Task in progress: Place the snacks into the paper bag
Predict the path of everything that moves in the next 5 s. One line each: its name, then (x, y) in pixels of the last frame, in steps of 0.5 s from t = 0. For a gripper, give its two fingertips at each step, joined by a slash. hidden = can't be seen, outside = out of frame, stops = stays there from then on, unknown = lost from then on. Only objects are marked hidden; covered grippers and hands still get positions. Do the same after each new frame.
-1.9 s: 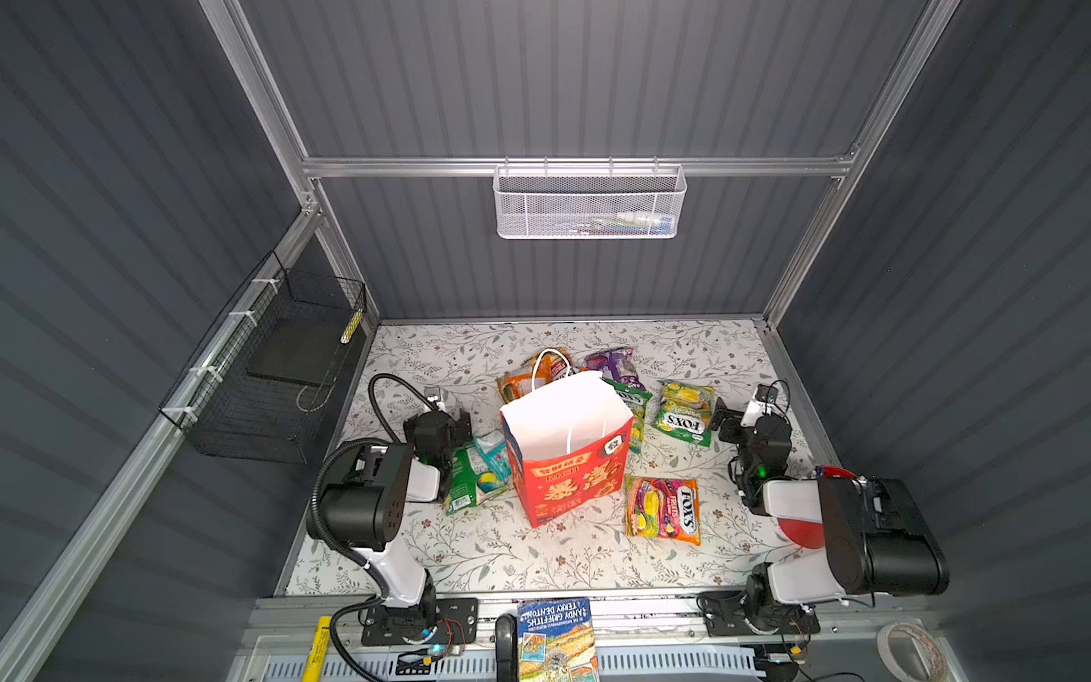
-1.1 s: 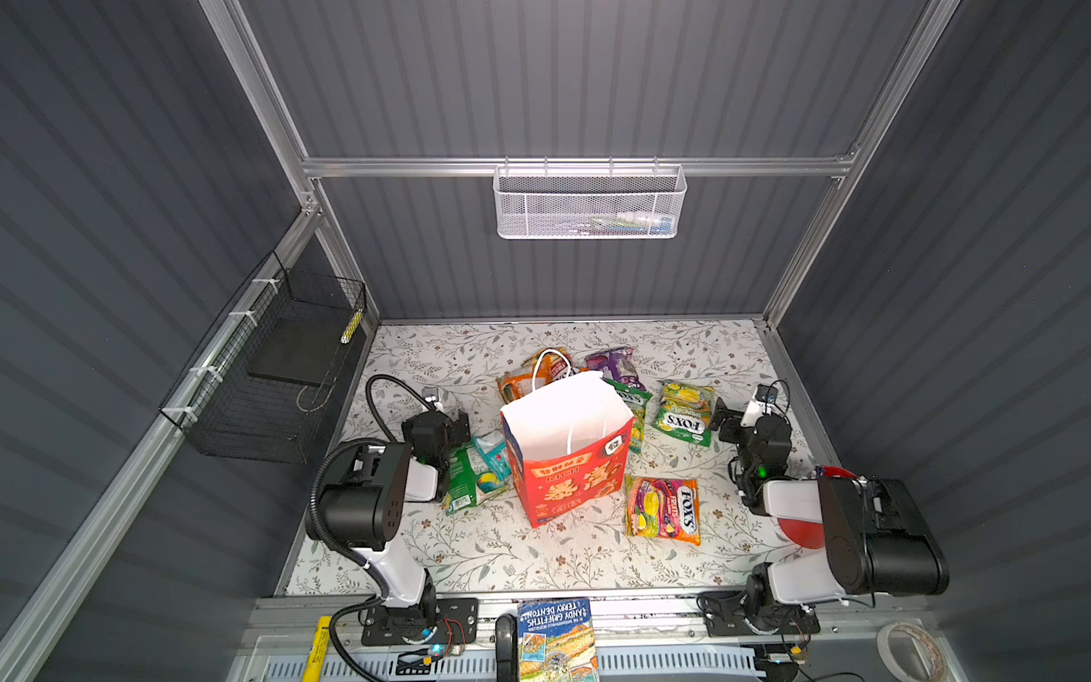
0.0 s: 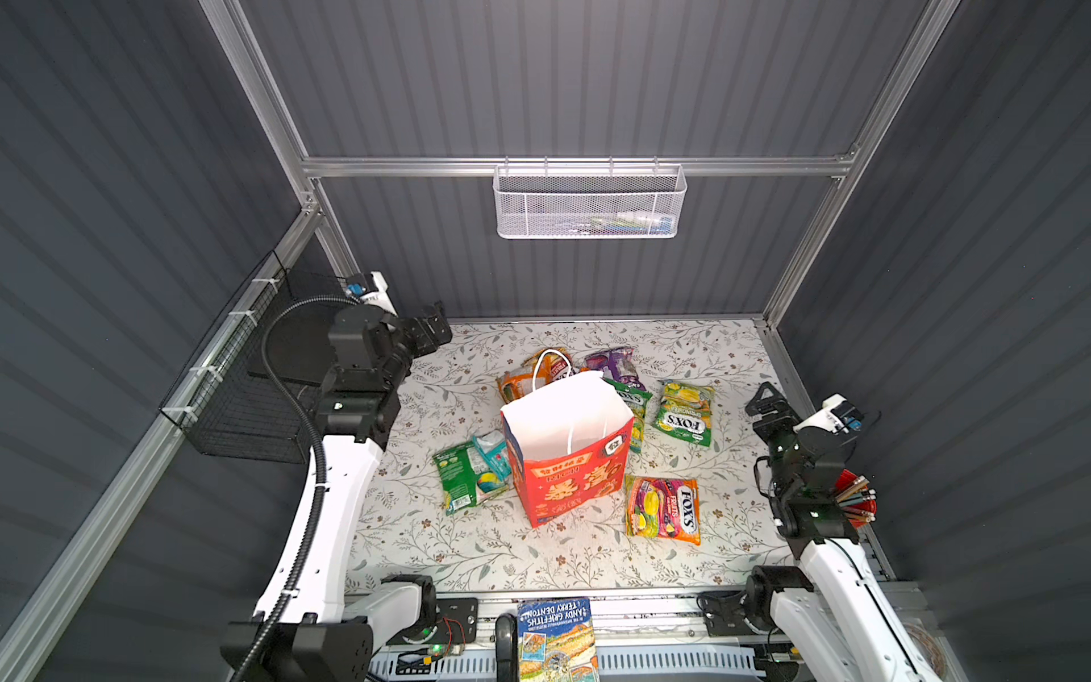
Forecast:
red paper bag: (568, 447) (568, 447) (568, 447) (570, 444) (569, 417) (544, 368) (547, 367) (549, 360) (568, 360) (578, 375) (586, 389)
green Fox's candy packet: (684, 413) (684, 413) (684, 413) (684, 413) (684, 413) (684, 413) (684, 413) (682, 411) (682, 406) (716, 379) (694, 318)
robot's left gripper: (397, 320)/(443, 304) (506, 336)/(545, 357) (531, 369)/(559, 395) (546, 387)/(555, 395) (552, 362)/(553, 362) (513, 335)/(514, 335) (526, 348)/(527, 348) (524, 342)/(525, 342) (537, 346)/(537, 346) (548, 355)/(549, 355) (562, 362)/(563, 362)
robot's right gripper: (764, 385)/(790, 415) (709, 406)/(730, 429) (699, 424)/(721, 443) (699, 426)/(721, 445) (700, 410)/(726, 431) (706, 415)/(734, 446) (687, 408)/(717, 432) (686, 414)/(701, 428) (692, 414)/(692, 415) (719, 374)/(719, 374) (716, 306)/(716, 306)

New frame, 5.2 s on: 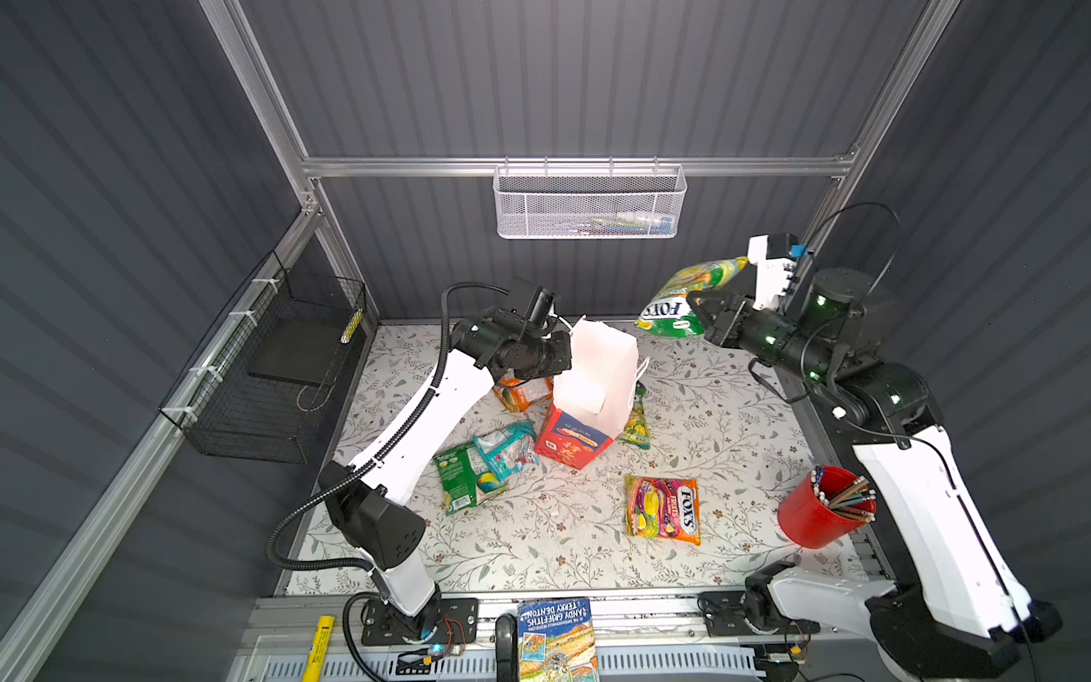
red paper bag: (588, 394) (588, 397) (583, 401) (581, 403) (582, 405) (584, 408) (586, 414) stops
green Fox's candy packet: (687, 298) (609, 356) (607, 389) (596, 409) (588, 421) stops
orange and pink Fox's candy packet: (663, 508) (663, 508) (663, 508) (663, 508) (663, 508) (663, 508) (663, 508) (660, 506) (654, 500) (656, 492) (678, 477)
robot's left gripper: (566, 363)/(567, 362) (568, 365)/(568, 365) (573, 368)/(574, 368) (567, 373)/(568, 373) (555, 374)/(556, 373) (560, 376)/(561, 376) (558, 386)/(559, 386) (568, 384)/(569, 383) (569, 384)/(570, 384) (568, 384)/(569, 384) (577, 382)/(578, 382)
robot's right gripper: (686, 297)/(687, 297) (611, 355)/(611, 355) (603, 384)/(603, 384) (584, 382)/(595, 380) (604, 368)/(643, 360) (709, 437)/(751, 439) (691, 499)/(731, 520) (682, 515)/(706, 535) (675, 518)/(682, 525) (676, 511)/(678, 512) (691, 485)/(693, 486)

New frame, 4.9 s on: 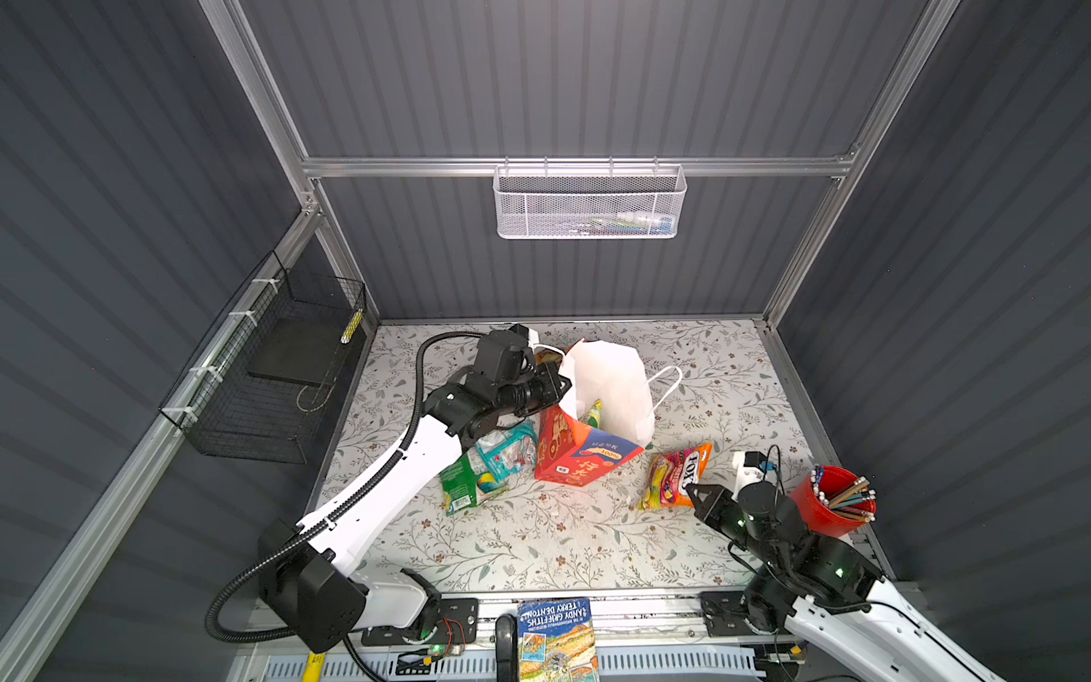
red paper bag: (595, 414) (595, 413) (590, 414) (579, 409) (569, 406) (568, 406) (566, 407) (564, 407) (574, 411) stops
orange and pink Fox's candy packet: (677, 477) (682, 475) (685, 430) (657, 361) (592, 357) (574, 375) (562, 395) (559, 405) (570, 410) stops
robot's left gripper: (571, 384)/(572, 384) (574, 383)/(575, 383) (553, 385)/(554, 385) (545, 382)/(546, 382) (542, 373)/(542, 373) (543, 374)/(543, 374) (545, 374)/(546, 374) (545, 374)/(546, 374) (563, 378)/(563, 377) stops
robot's right gripper: (689, 488)/(691, 489) (692, 485)/(694, 486) (705, 442)/(706, 443) (691, 374)/(693, 374) (598, 355)/(600, 355) (586, 376)/(588, 376) (561, 406)/(563, 405) (551, 412)/(560, 409) (567, 385)/(596, 378) (637, 378)/(685, 372) (640, 409)/(641, 409)

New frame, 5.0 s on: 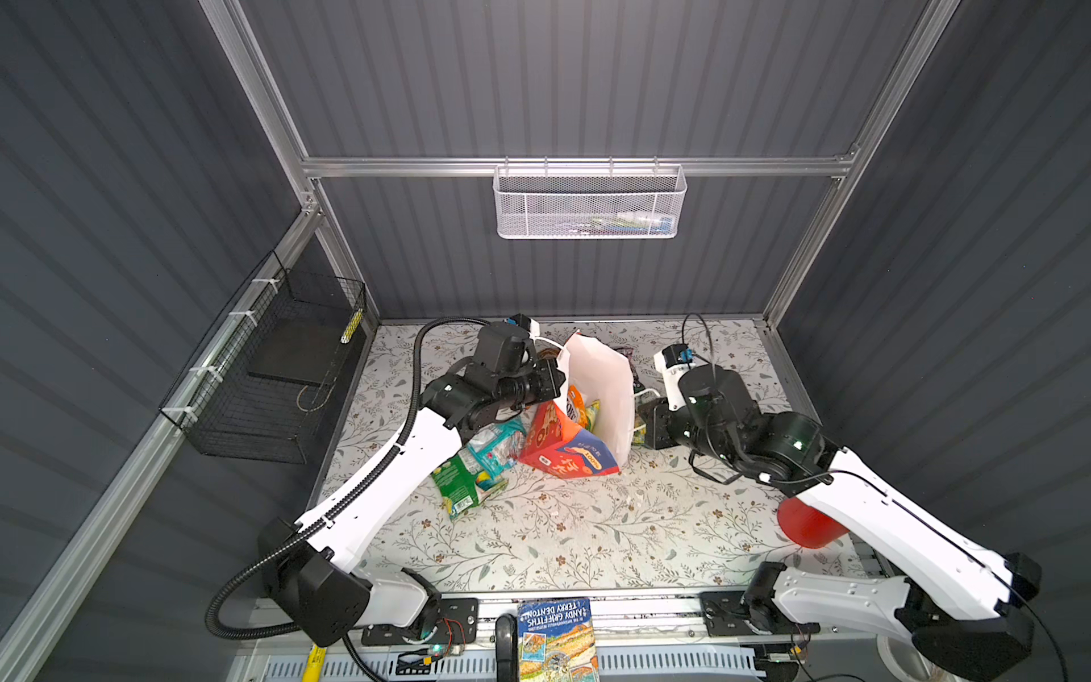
red paper bag: (580, 411) (571, 404) (560, 420) (568, 425) (571, 425) (559, 426) stops
green Fox's candy packet: (586, 423) (580, 423) (579, 441) (590, 440) (592, 440) (576, 443) stops
orange and pink Fox's candy packet: (575, 414) (559, 414) (568, 431) (575, 433) (576, 433) (566, 435) (557, 419) (551, 419) stops
robot's left gripper: (565, 378)/(566, 378) (546, 377)/(552, 376) (512, 370)/(561, 375) (509, 397)/(557, 410) (538, 409)/(539, 410) (535, 402)/(536, 402) (523, 404)/(523, 404) stops
robot's right gripper: (640, 409)/(641, 409) (609, 395)/(610, 394) (604, 388)/(604, 388) (609, 385)/(609, 385) (611, 386)/(612, 386) (606, 380)/(646, 371) (670, 406)/(709, 419) (643, 432)/(680, 444) (612, 431)/(651, 433) (619, 447)/(646, 447) (630, 447)/(631, 447)

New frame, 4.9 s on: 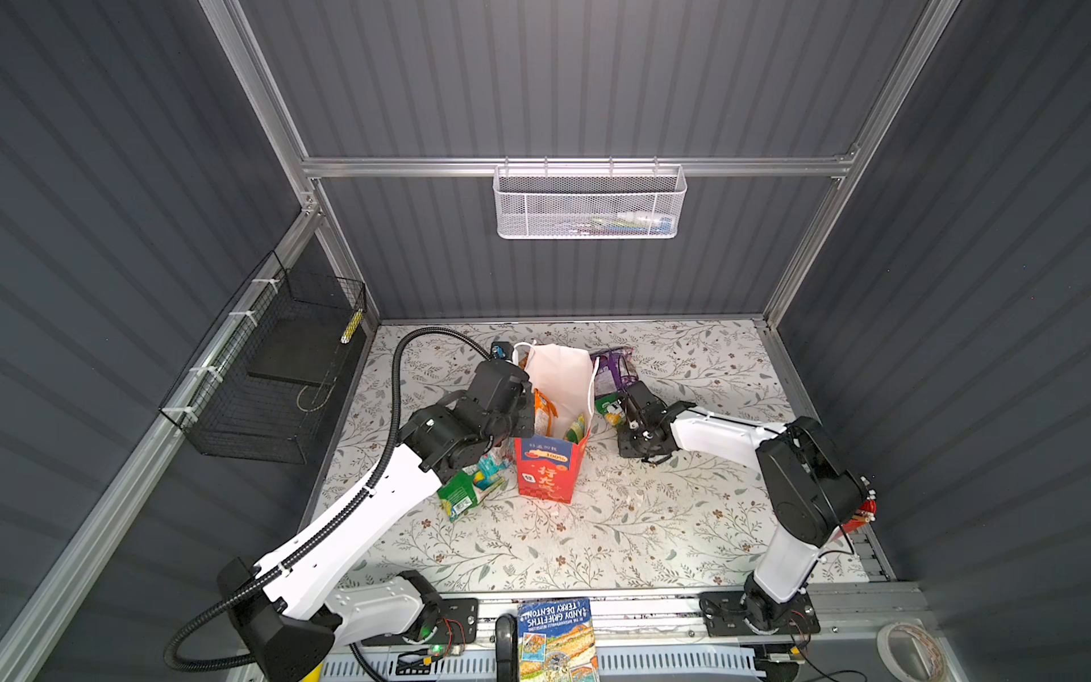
green and yellow Fox's candy packet: (624, 421) (626, 426) (649, 426) (665, 411) (632, 355) (584, 328) (558, 356) (560, 369) (561, 379) (558, 411) (556, 430)
robot's right gripper: (628, 447)/(633, 447) (636, 453)/(636, 453) (647, 447)/(648, 447) (668, 431)/(668, 431) (664, 358)/(665, 358) (577, 337)/(578, 337) (551, 377)/(552, 376) (555, 384)/(556, 384) (561, 388)/(561, 388) (555, 388)/(561, 388) (554, 384)/(575, 380)

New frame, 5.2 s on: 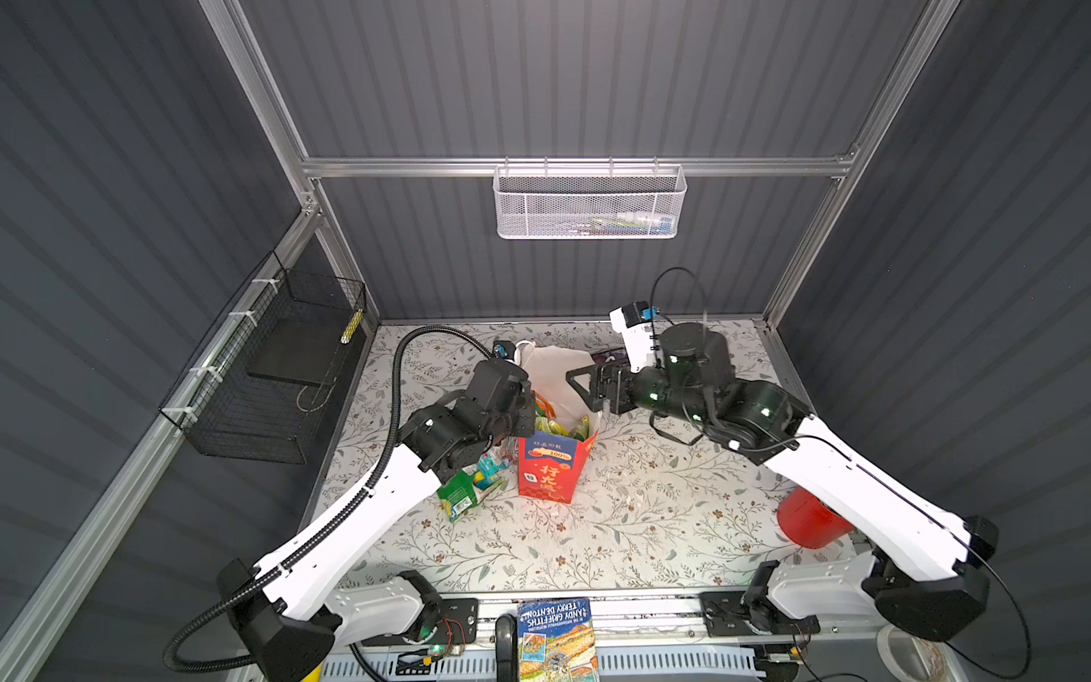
purple candy packet: (614, 373) (614, 373) (614, 373) (614, 373) (614, 373) (613, 373) (616, 376) (627, 376) (639, 367) (644, 360) (641, 348)
robot's right gripper: (568, 376)/(601, 368) (649, 366)/(685, 372) (657, 378)/(682, 399) (644, 376)/(662, 399) (633, 367)/(647, 389) (622, 373)/(631, 388) (625, 385)/(627, 387) (636, 386)/(637, 388) (648, 369)/(649, 370) (658, 373)/(659, 373) (613, 353)/(614, 352)

